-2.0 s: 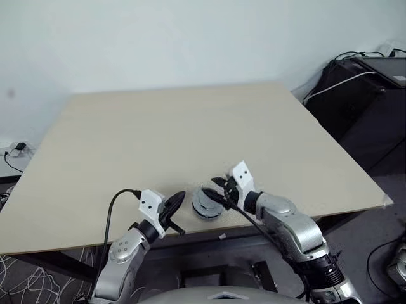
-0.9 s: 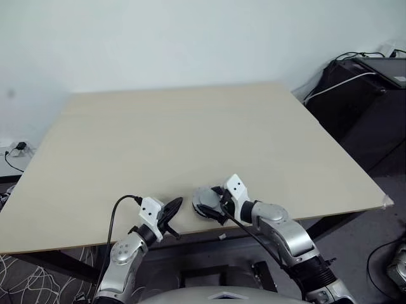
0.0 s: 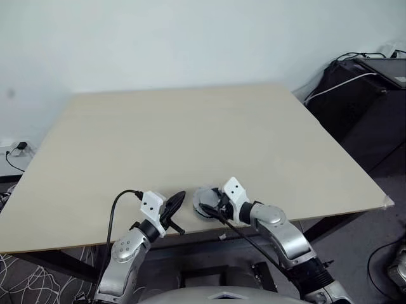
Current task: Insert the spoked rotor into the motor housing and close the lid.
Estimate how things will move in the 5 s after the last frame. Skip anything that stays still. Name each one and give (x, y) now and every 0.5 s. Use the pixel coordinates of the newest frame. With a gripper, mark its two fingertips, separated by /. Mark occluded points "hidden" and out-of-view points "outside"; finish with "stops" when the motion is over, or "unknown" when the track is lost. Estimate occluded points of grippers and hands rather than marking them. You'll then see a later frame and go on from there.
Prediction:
left gripper: (181, 194)/(186, 191) (183, 195)/(187, 193) (182, 196)/(186, 194) (182, 197)/(186, 195) (182, 198)/(186, 195) (184, 197)/(188, 195) (189, 192)/(193, 189) (195, 191)/(199, 189) (199, 195)/(204, 192) (195, 197)/(199, 195) (196, 199)/(199, 197)

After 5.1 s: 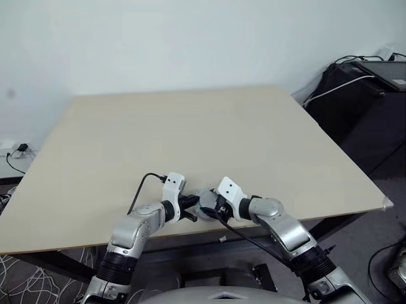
right gripper: (199, 208)/(209, 190) (201, 208)/(213, 188) (208, 205)/(217, 194) (215, 202)/(220, 200) (219, 201)/(222, 206) (214, 202)/(218, 207) (213, 201)/(218, 210) (213, 200)/(217, 209) (213, 199)/(216, 207) (212, 202)/(215, 209) (211, 203)/(214, 210)

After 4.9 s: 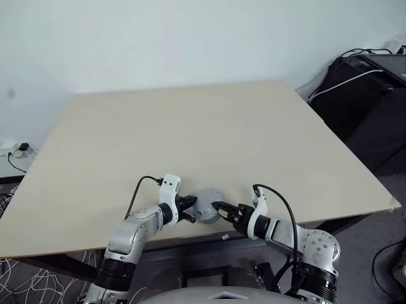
gray round lid: (208, 203) (209, 201) (211, 191) (201, 174) (192, 167) (182, 170) (173, 178) (173, 180) (173, 180) (171, 179) (156, 170)
gray motor housing: (208, 208) (209, 205) (211, 195) (201, 178) (192, 171) (183, 175) (174, 183) (174, 184) (174, 184) (171, 183) (157, 174)
left gripper: (195, 201)/(198, 198) (196, 199)/(199, 195) (180, 192)/(183, 185) (171, 189)/(173, 183) (170, 187)/(171, 179) (171, 186)/(172, 178) (171, 186)/(172, 177) (171, 185)/(171, 177) (170, 185)/(170, 177) (167, 184)/(168, 177) (153, 175)/(153, 168)
right gripper: (211, 203)/(214, 210) (212, 200)/(215, 207) (216, 190)/(219, 197) (206, 172)/(208, 180) (197, 166)/(200, 174) (188, 169)/(192, 177) (180, 176)/(184, 184) (179, 178)/(184, 186) (177, 177)/(184, 187) (178, 178)/(189, 187) (190, 187)/(208, 177)

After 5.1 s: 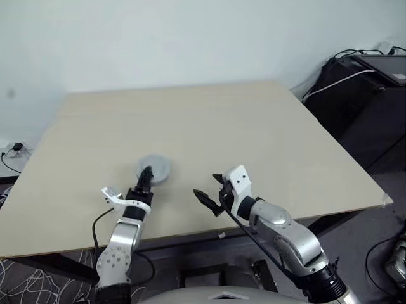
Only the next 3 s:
gray motor housing: (154, 172) (154, 168) stops
left gripper: (150, 174)/(150, 166) (151, 168)/(150, 161) (151, 163)/(150, 156) (148, 163)/(147, 154) (145, 179)/(148, 171) (141, 182)/(156, 178) (140, 175)/(166, 177)
right gripper: (193, 189)/(212, 175) (197, 189)/(216, 175) (200, 190)/(221, 175) (200, 191)/(221, 176) (200, 192)/(220, 177) (214, 189)/(237, 179) (230, 188)/(255, 182)

